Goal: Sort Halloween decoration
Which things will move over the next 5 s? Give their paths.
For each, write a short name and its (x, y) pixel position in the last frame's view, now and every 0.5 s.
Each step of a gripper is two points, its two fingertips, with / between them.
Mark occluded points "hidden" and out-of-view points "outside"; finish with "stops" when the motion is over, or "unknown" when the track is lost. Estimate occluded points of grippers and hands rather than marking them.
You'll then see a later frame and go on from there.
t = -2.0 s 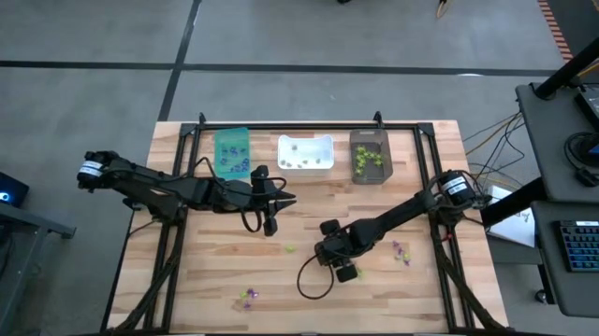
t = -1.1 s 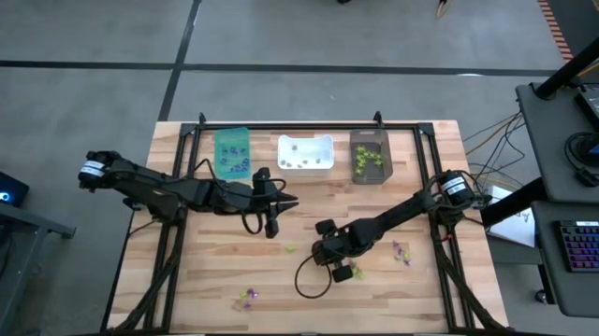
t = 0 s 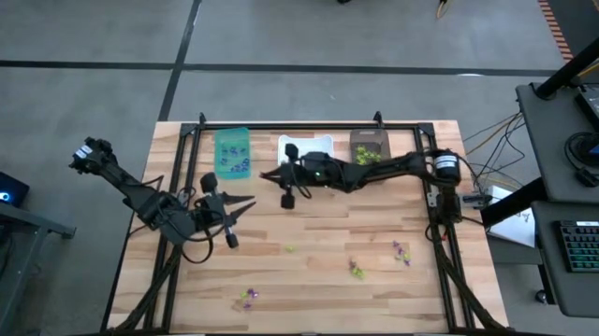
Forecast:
purple toy spider: (260, 175) (241, 153) hidden (236, 159) stops
robot's left gripper: (255, 198)/(256, 201) (238, 181)/(240, 184) (238, 181)/(239, 184) (241, 186)/(242, 189) (251, 203)/(252, 206) (262, 228)/(263, 231) (278, 246)/(278, 249) (287, 247)/(287, 249) stops
robot's right gripper: (263, 176)/(263, 176) (242, 152)/(242, 152) (241, 152)/(241, 151) (247, 161)/(249, 154) (290, 201)/(290, 197) (309, 244)/(309, 241) (314, 244)/(315, 241) (304, 247)/(305, 245) (299, 244)/(303, 237) (291, 249)/(295, 240) (289, 250)/(292, 244)

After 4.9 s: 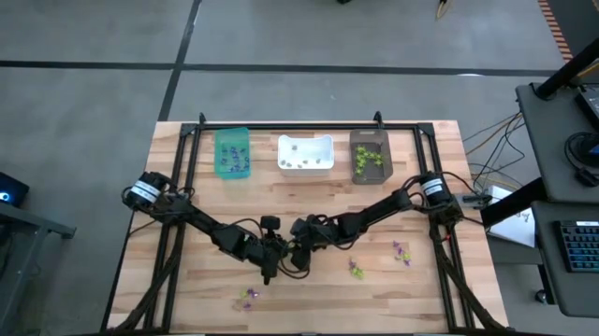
robot's right gripper: (289, 251)/(292, 244) (290, 247)/(291, 246) (291, 246)/(291, 246) (293, 239)/(293, 239) (303, 233)/(303, 233) (305, 236)/(305, 236) (302, 241)/(304, 237) (301, 242)/(304, 236) (297, 243)/(302, 235) stops

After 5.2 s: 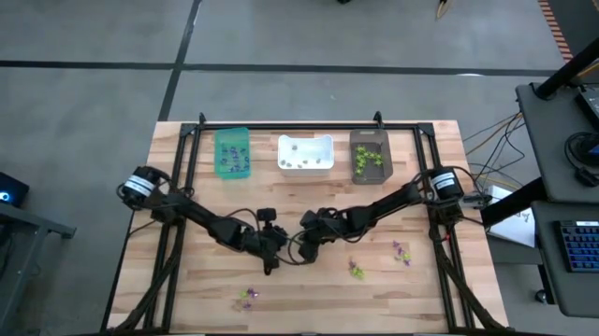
robot's right gripper: (299, 238)/(299, 238) (303, 232)/(303, 232) (350, 181)/(350, 181) (375, 158)/(375, 158) (370, 156)/(371, 155) (365, 157)/(367, 155) (357, 190)/(359, 188) (367, 236)/(369, 233) (397, 237)/(399, 235) (393, 241)/(397, 236) (395, 243)/(399, 238)

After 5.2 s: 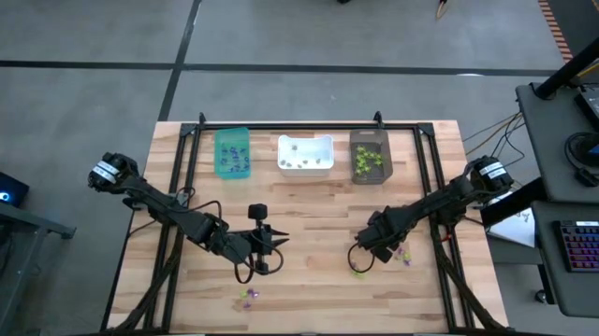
purple toy spider: hidden hidden hidden hidden hidden hidden hidden (253, 162) (243, 158) hidden (240, 165)
robot's left gripper: (288, 235)/(289, 237) (289, 236)/(289, 239) (289, 236)/(289, 239) (289, 236)/(289, 239) (289, 236)/(290, 239) (287, 230)/(287, 232) (262, 205)/(263, 208) (246, 192)/(247, 194) (246, 192)/(247, 195) (246, 192)/(247, 195) (244, 203)/(245, 206)
robot's right gripper: (394, 241)/(398, 236) (392, 244)/(397, 237) (393, 245)/(398, 239) (392, 244)/(393, 242) (389, 241)/(389, 241) (359, 233)/(359, 233) (298, 200)/(298, 200) (261, 164)/(261, 164) (239, 155)/(239, 155) (240, 158)/(242, 155) (262, 187)/(264, 180)

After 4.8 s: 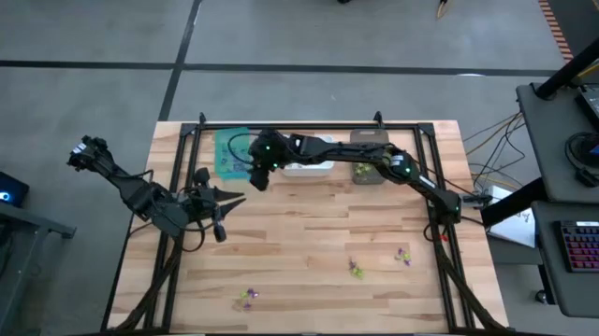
robot's left gripper: (244, 195)/(245, 198) (247, 224)/(247, 227) (251, 261)/(251, 264) (240, 283)/(240, 286) (245, 288)/(245, 291) (248, 287)/(250, 297) (249, 286)/(250, 296) (248, 287)/(249, 292) (247, 288)/(247, 288) (244, 272)/(244, 272) (249, 227)/(249, 227)
robot's right gripper: (248, 171)/(250, 165) (280, 206)/(281, 200) (312, 235)/(313, 228) (332, 248)/(332, 242) (335, 251)/(335, 245) stops

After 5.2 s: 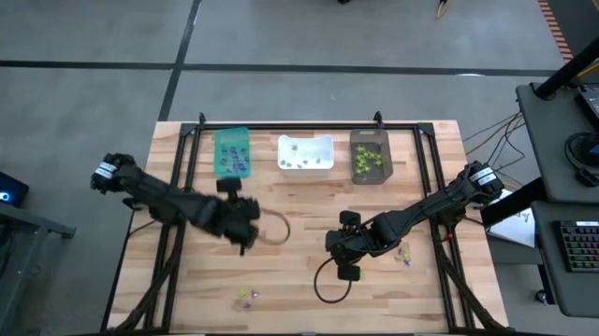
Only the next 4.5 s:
robot's left gripper: (247, 205)/(247, 205) (234, 158)/(234, 158) (235, 142)/(235, 142) (239, 146)/(239, 146) (237, 145)/(239, 147) (239, 135)/(242, 138) (267, 171)/(269, 176) (277, 206)/(278, 211) (281, 209)/(282, 214) (282, 208)/(283, 213)
robot's right gripper: (335, 251)/(335, 246) (333, 249)/(333, 244) (332, 249)/(333, 244) (332, 249)/(333, 244) (332, 249)/(333, 243) (343, 249)/(345, 244) (368, 257)/(370, 253) (387, 264)/(389, 260) (398, 262)/(401, 257) (396, 263)/(400, 258)

